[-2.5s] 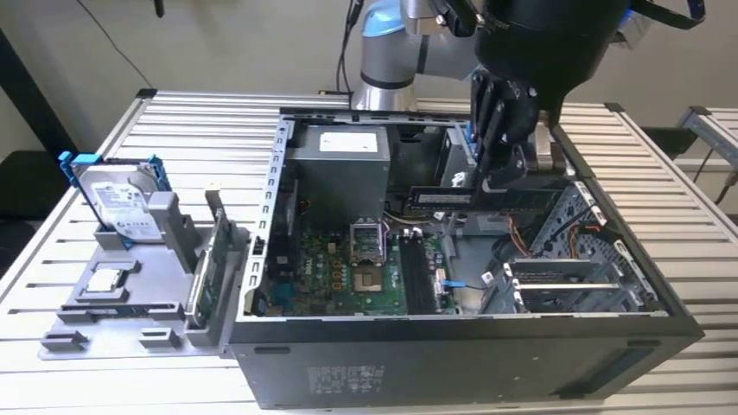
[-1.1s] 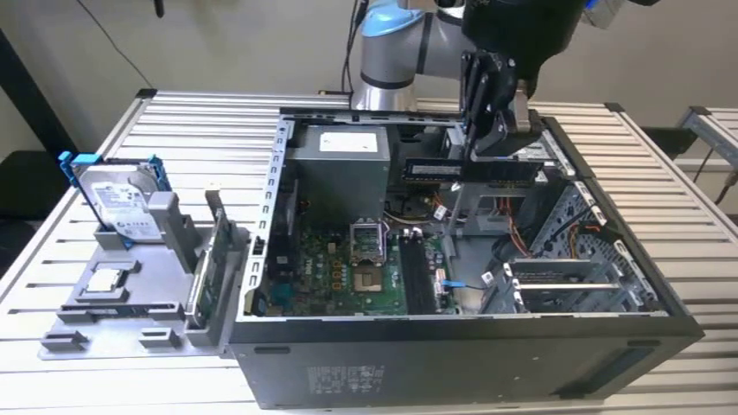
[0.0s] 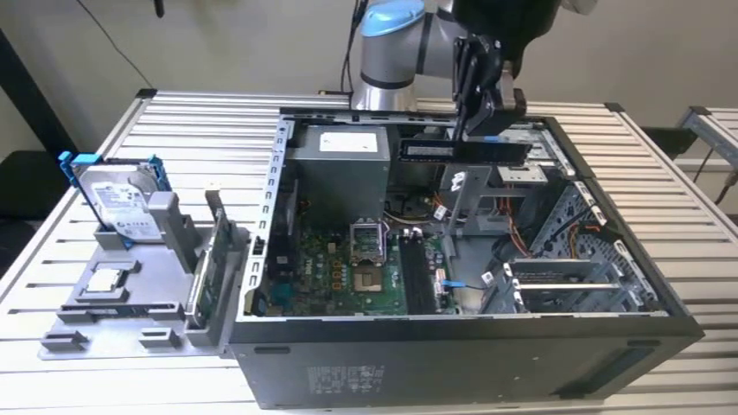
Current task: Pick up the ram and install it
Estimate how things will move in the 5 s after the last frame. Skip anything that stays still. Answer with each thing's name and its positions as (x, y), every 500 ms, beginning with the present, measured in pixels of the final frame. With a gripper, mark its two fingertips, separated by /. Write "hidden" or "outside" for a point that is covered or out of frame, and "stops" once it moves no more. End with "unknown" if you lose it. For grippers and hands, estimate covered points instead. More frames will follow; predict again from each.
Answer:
RAM stick: (465, 152) (461, 146) (458, 139) (455, 133) (454, 130) (453, 127) (451, 125) stops
gripper: (462, 155)/(463, 158) (458, 147)/(459, 150) (455, 141)/(456, 143) (452, 135)/(453, 137) (450, 129)/(451, 131) stops

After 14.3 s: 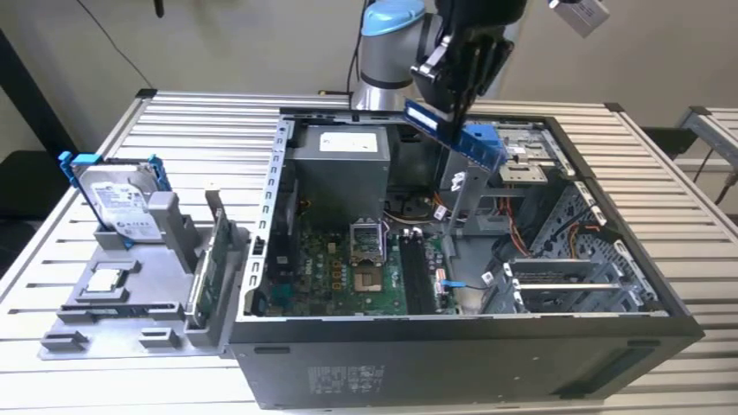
RAM stick: (452, 135) (452, 137) (452, 139) (451, 141) (450, 142) (449, 144) (448, 146) (447, 148) stops

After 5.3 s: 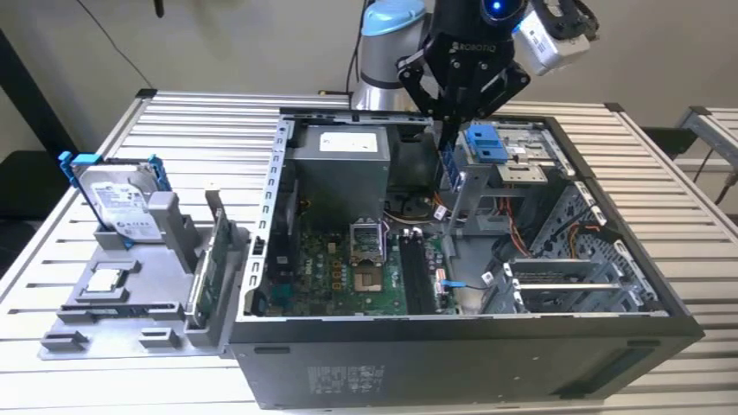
RAM stick: (444, 153) (444, 154) (444, 160) (445, 167) (446, 174) (445, 181) (445, 187) (445, 194) (444, 199) (444, 204) (444, 210)
gripper: (445, 149)/(442, 148) (445, 149)/(442, 149) (445, 154)/(441, 154) (446, 160)/(443, 160) (450, 166)/(446, 166) (449, 172)/(445, 172) (448, 177)/(444, 177) (447, 182)/(444, 182) (447, 187)/(444, 186) (446, 191)/(443, 191) (445, 197)/(442, 196)

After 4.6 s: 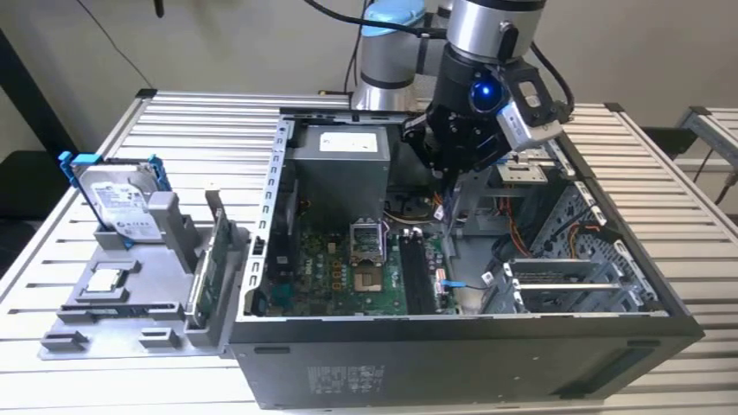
RAM stick: (444, 205) (444, 211) (444, 216) (444, 221) (443, 226) (442, 231) (441, 236) (440, 243) (439, 250) (438, 257) (437, 261)
gripper: (446, 193)/(443, 192) (445, 198)/(442, 197) (444, 202)/(441, 202) (445, 207)/(442, 207) (443, 211)/(440, 211) (442, 216)/(439, 216) (441, 221)/(438, 221) (441, 228)/(438, 228) (440, 237)/(437, 237) (439, 243)/(436, 243) (437, 251)/(434, 251)

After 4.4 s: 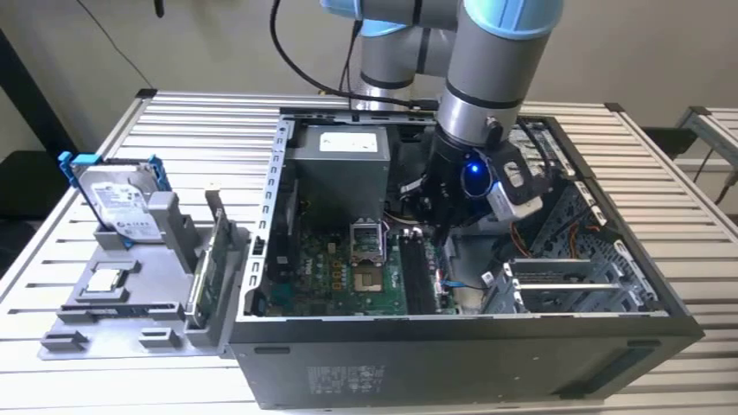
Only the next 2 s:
RAM stick: (438, 256) (437, 260) (436, 264) (435, 269) (434, 272)
gripper: (439, 242)/(436, 242) (438, 250)/(435, 250) (436, 253)/(433, 253) stops

